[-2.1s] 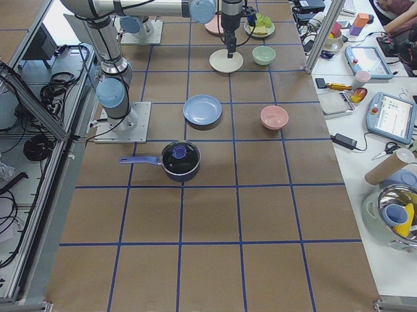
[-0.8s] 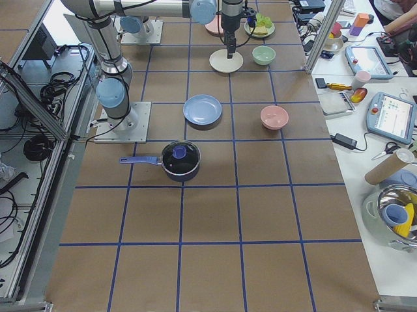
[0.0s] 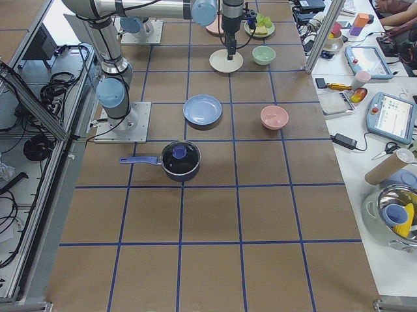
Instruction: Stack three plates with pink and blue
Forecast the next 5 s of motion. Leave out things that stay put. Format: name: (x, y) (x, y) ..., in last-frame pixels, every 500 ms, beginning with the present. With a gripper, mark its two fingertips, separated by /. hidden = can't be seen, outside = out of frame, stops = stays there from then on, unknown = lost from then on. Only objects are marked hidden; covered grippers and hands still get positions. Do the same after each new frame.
pink plate: (220, 25) (220, 25) (220, 25) (220, 25) (220, 25) (220, 25) (221, 25) (223, 27) (225, 28) (226, 36) (227, 45)
left gripper: (230, 60)/(231, 56) (230, 64)/(230, 60) (229, 69)/(230, 65) (222, 92)/(223, 88) (214, 113)/(216, 108) (210, 119)/(211, 115) (205, 125)/(206, 121) (204, 128)/(205, 124) (203, 129)/(204, 127) (205, 128)/(206, 125) (207, 126)/(208, 124)
right gripper: outside outside outside outside (225, 27)/(226, 24) (223, 32)/(224, 29) (221, 37)/(222, 33) (223, 36)/(223, 33) (225, 34)/(225, 32) (225, 43)/(225, 41) (224, 54)/(224, 52)

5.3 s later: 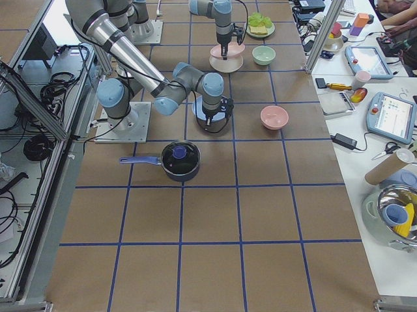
pink plate: (227, 50) (226, 58) stops
blue plate: (210, 109) (215, 109) (217, 108) (220, 103) (224, 86) (224, 75) (224, 64) (224, 57) stops
left gripper: (208, 125)/(209, 123) (213, 125)/(214, 123) (216, 123)/(217, 121) (219, 116)/(220, 114) (222, 97)/(223, 95) (221, 86)/(222, 84) (220, 74)/(221, 72) (220, 66)/(220, 64) (220, 66)/(221, 64) (222, 69)/(223, 65) (225, 70)/(226, 66)
right gripper: (224, 59)/(224, 57) (222, 63)/(222, 60) (224, 53)/(224, 50) (224, 37)/(225, 34) (221, 19)/(222, 16) outside outside outside outside outside outside

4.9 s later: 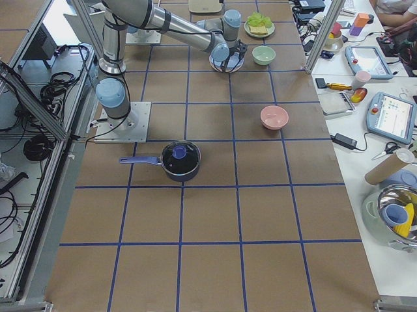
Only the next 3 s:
left gripper: (223, 70)/(224, 66) (230, 70)/(231, 66) (237, 70)/(239, 66) (240, 68)/(242, 64) (239, 65)/(240, 61) (237, 62)/(238, 58) (237, 60)/(237, 57)

